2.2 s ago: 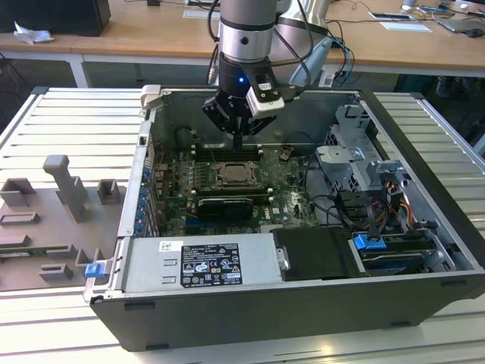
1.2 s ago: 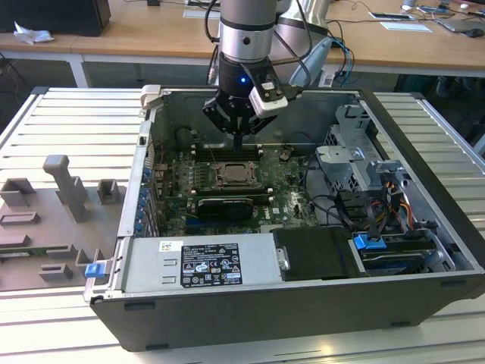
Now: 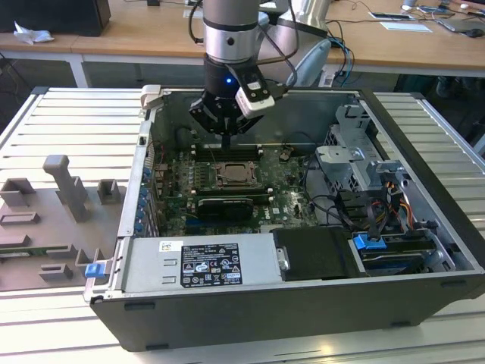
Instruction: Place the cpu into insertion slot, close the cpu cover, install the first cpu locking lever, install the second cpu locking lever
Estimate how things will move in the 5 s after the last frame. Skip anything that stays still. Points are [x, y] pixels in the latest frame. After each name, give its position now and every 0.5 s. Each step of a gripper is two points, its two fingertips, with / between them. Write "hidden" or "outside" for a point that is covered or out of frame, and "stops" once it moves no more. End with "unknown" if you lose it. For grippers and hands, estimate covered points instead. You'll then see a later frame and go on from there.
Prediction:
metal CPU locking lever: [212, 154] [212, 154] [212, 154] [212, 154] [214, 154] [216, 154] [218, 153] [223, 154] [231, 156] stops
gripper: [223, 151]/[222, 151] [208, 154]/[208, 154] [205, 154]/[204, 154] [203, 153]/[203, 153] [202, 149]/[202, 149] [202, 146]/[202, 146] [207, 146]/[207, 146] [220, 148]/[220, 148] [230, 149]/[230, 149] stops

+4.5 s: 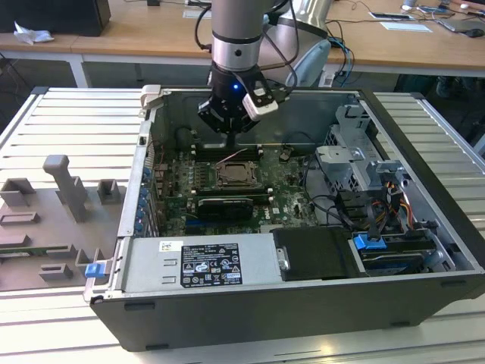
gripper: [231, 147]/[230, 147] [232, 149]/[231, 149] [232, 151]/[232, 151] [234, 151]/[234, 151] [236, 152]/[235, 152] [238, 152]/[238, 152] [239, 152]/[239, 152] [241, 154]/[240, 154] [243, 156]/[242, 156] stops

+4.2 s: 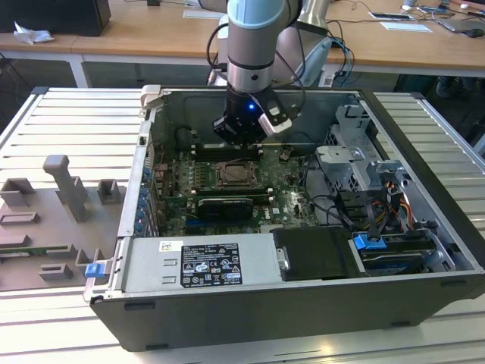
gripper: [243, 157]/[242, 157] [243, 158]/[242, 158] [243, 159]/[242, 159] [243, 160]/[242, 160] [243, 160]/[243, 160] [243, 160]/[243, 160] [243, 158]/[243, 158] [243, 159]/[243, 159] [243, 160]/[243, 160] [244, 155]/[244, 155] [245, 147]/[245, 147]

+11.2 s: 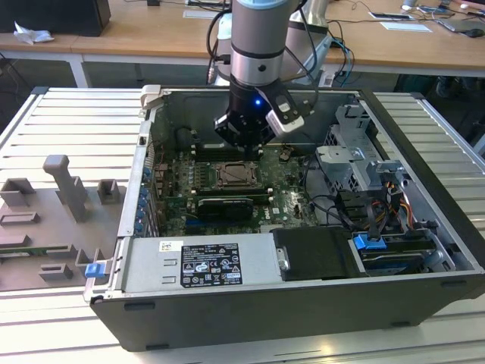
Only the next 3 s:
gripper: [247, 160]/[247, 160] [248, 161]/[247, 162] [248, 161]/[247, 161] [248, 167]/[248, 167] [248, 175]/[248, 175] [243, 178]/[242, 178] [235, 180]/[234, 180]

